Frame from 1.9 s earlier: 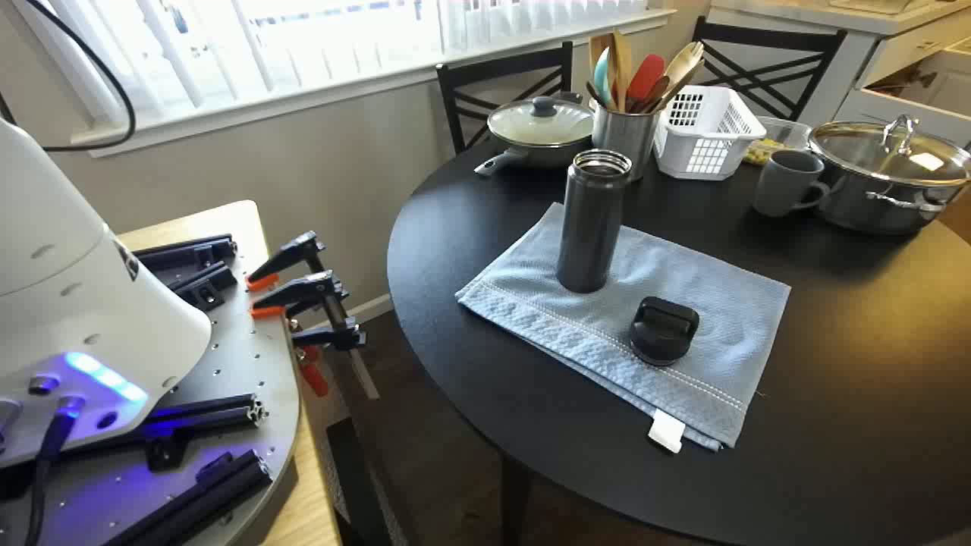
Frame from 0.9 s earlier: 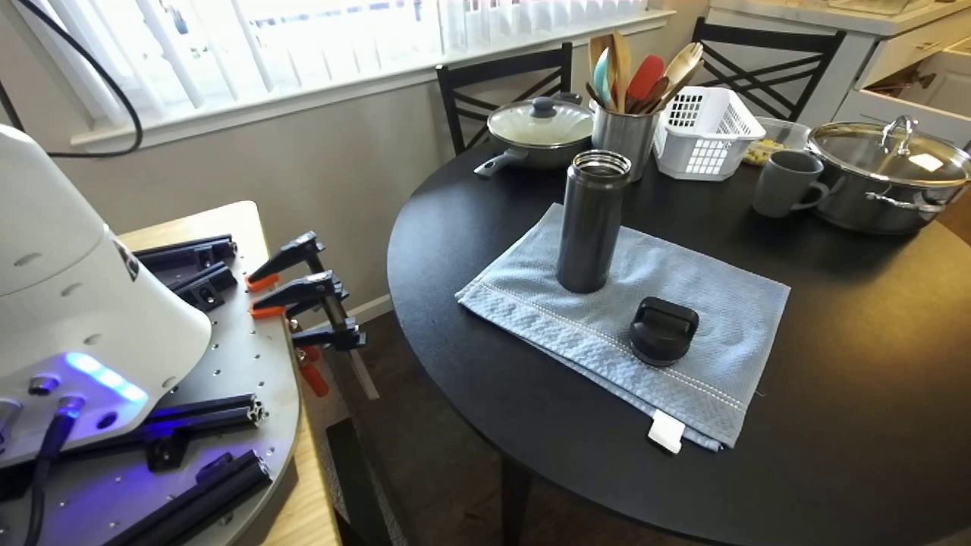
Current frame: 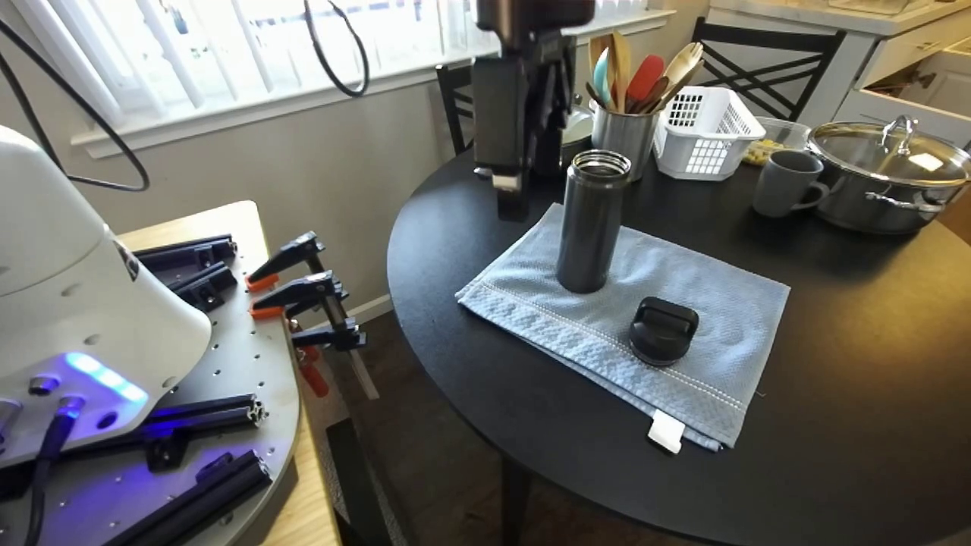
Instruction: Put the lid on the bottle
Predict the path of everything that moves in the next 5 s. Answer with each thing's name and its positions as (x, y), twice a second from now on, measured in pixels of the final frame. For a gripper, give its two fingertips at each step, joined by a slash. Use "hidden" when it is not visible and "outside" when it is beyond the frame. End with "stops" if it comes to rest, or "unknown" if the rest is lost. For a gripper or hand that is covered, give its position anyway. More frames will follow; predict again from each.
black bottle lid: (663, 331) (663, 331) (663, 331) (663, 331) (663, 331) (663, 331) (663, 330) (663, 329) (663, 328) (693, 312) (721, 263)
gripper: (516, 217)/(549, 176) (547, 232)/(586, 197) (599, 252)/(641, 205) (586, 338)/(642, 300) (625, 329)/(672, 290) (654, 331)/(687, 292) (672, 328)/(697, 289) (668, 330)/(685, 300) (673, 323)/(679, 312) (685, 320)/(691, 310) (754, 255)/(760, 244)

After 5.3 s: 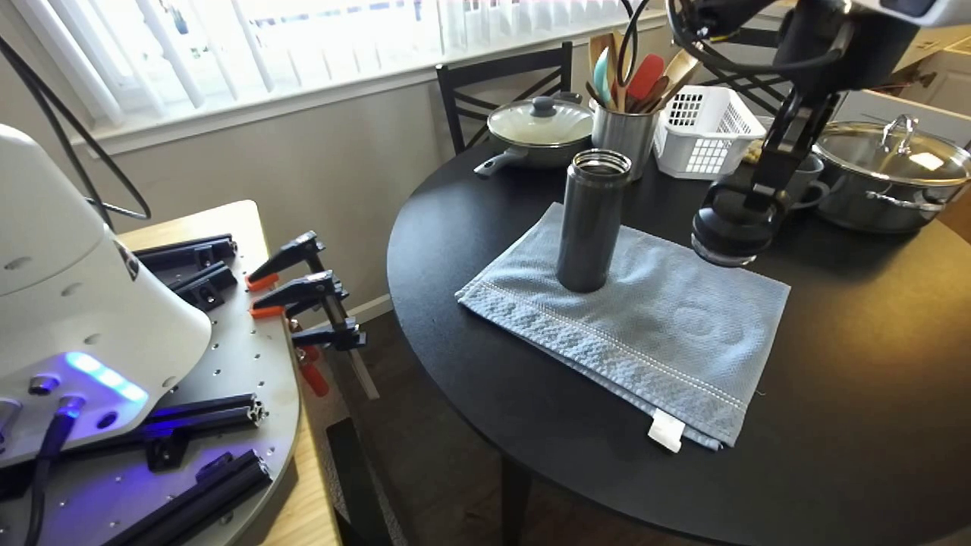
black bottle lid: (734, 223) (697, 147) (651, 108) (611, 103) (599, 115) (592, 131) (606, 129) (612, 130) (610, 135) (603, 144) (605, 144)
gripper: (755, 210)/(761, 199) (727, 130)/(732, 120) (651, 75)/(654, 66) (626, 81)/(627, 73) (615, 94)/(617, 86) (605, 113)/(606, 106) (623, 110)/(624, 103) (628, 114)/(629, 107) (627, 113)/(627, 106) (618, 127)/(618, 121) (620, 133)/(621, 123)

